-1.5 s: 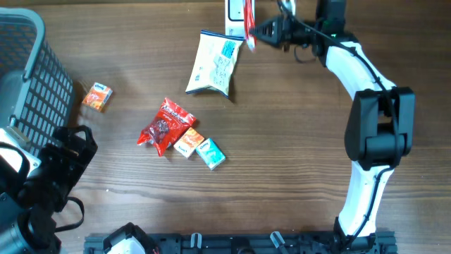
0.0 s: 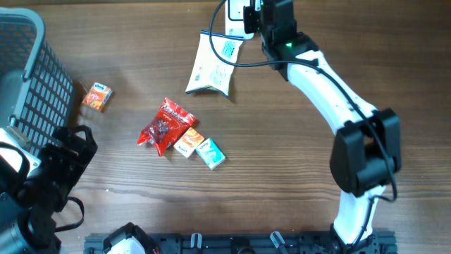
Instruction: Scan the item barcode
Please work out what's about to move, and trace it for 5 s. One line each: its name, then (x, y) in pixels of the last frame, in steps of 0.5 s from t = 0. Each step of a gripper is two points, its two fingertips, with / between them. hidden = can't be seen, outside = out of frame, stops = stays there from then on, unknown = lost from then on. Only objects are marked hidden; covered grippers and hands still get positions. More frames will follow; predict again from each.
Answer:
red stick packet: hidden hidden (243, 14) (236, 10) (229, 6) (229, 4) hidden (392, 56) (446, 86) (439, 89) (435, 91)
robot's right gripper: outside (248, 18)/(249, 18) (244, 23)/(245, 23) (244, 25)/(244, 25) (245, 28)/(245, 28) (253, 29)/(253, 29) (323, 6)/(323, 6) (419, 47)/(420, 47) (450, 83)/(450, 83) (433, 94)/(440, 101) (445, 79)/outside

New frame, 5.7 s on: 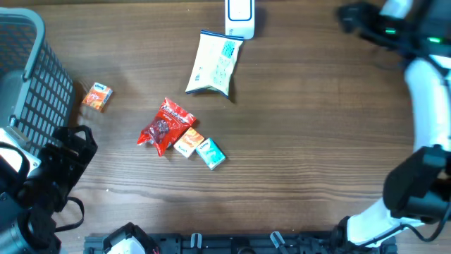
white pouch with blue edges: (214, 63) (214, 63) (214, 63) (214, 63) (214, 63) (212, 66) (213, 70) (226, 69) (235, 77) (233, 81) (227, 81)
robot's right gripper: (327, 12)/(351, 19) (243, 53)/(267, 64) (217, 76)/(239, 91) (210, 70)/(228, 88) (208, 73)/(220, 88) (216, 84)/(216, 84) (218, 88)/(219, 88) (233, 82)/(233, 82) (244, 90)/(245, 89) (229, 87)/(255, 88) (221, 75)/(244, 85)

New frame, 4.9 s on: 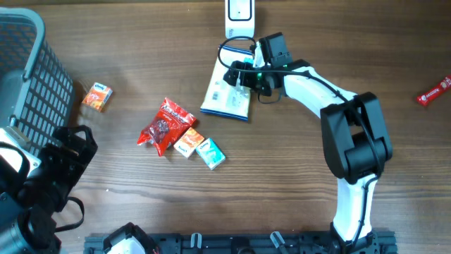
white pouch with blue edges: (230, 83) (216, 77) (218, 82) (244, 75) (250, 83) (250, 93) (230, 93) (219, 94) stops
robot's right gripper: (223, 78)/(247, 85) (225, 84)/(225, 84) (230, 88)/(230, 88) (252, 63)/(252, 63) (262, 88)/(267, 90) (247, 84)/(270, 89) (238, 89)/(247, 94) (234, 91)/(234, 91) (244, 97)/(266, 112) (215, 108)/(237, 120) (214, 109)/(230, 124)

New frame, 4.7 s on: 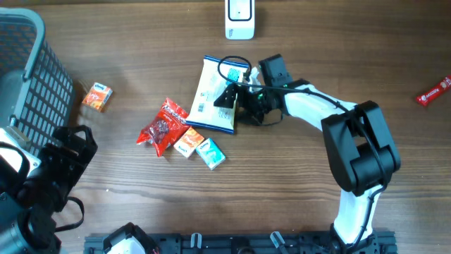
white pouch with blue edges: (217, 94) (215, 91) (213, 89) (221, 87) (236, 86) (250, 85) (244, 80) (245, 78) (252, 93) (261, 111) (271, 120)
robot's right gripper: (215, 105)/(234, 118) (214, 109)/(229, 126) (206, 108)/(212, 116) (211, 110)/(211, 111) (229, 92)/(230, 92) (246, 86)/(246, 86) (247, 80)/(247, 79) (254, 74)/(254, 74) (257, 85)/(257, 85) (257, 120)/(257, 120) (257, 139)/(282, 148)

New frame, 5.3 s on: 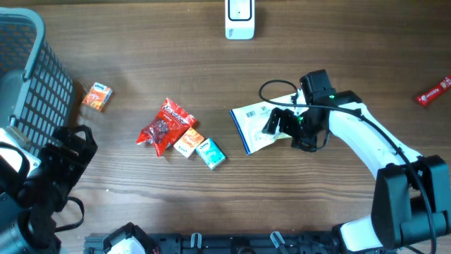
white pouch with blue edges: (274, 121) (274, 121) (274, 121) (274, 121) (274, 121) (275, 122) (279, 125) (283, 126) stops
robot's left gripper: (64, 167)/(87, 129) (64, 167)/(87, 129) (64, 166)/(87, 129) (108, 107)/(131, 91) (213, 80)/(236, 78) (240, 105)/(261, 107) (257, 119)/(257, 119) (245, 105)/(245, 105) (257, 106)/(279, 103) (269, 120)/(287, 116) (284, 136)/(284, 136)
robot's right gripper: (264, 130)/(292, 144) (276, 119)/(296, 141) (304, 109)/(320, 130) (309, 107)/(326, 126) (306, 112)/(325, 130) (306, 113)/(325, 130) (306, 114)/(325, 130) (308, 118)/(328, 136) (298, 131)/(314, 151) (298, 126)/(312, 147) (298, 125)/(312, 145)

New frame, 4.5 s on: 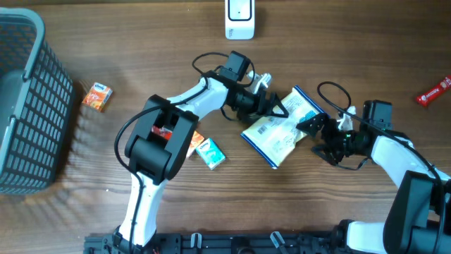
white pouch with blue edges: (283, 126) (286, 127) (289, 127) (290, 127) (291, 128) (291, 128) (296, 109) (301, 86) (291, 63) (269, 42) (259, 42)
robot's left gripper: (269, 120)/(287, 116) (284, 136)/(284, 136) (279, 121)/(279, 121) (280, 124)/(280, 124) (281, 124)/(281, 124) (282, 125)/(282, 125) (277, 130)/(284, 114) (224, 106)/(241, 89) (193, 103)/(218, 90) (172, 103)/(201, 94) (168, 102)/(198, 93)
robot's right gripper: (298, 126)/(312, 147) (298, 125)/(312, 145) (303, 120)/(317, 139) (300, 109)/(305, 127) (300, 106)/(296, 123) (290, 112)/(288, 121) (292, 102)/(292, 103) (300, 76)/(300, 76) (284, 58)/(283, 59) (271, 28)/(271, 28) (255, 31)/(256, 31)

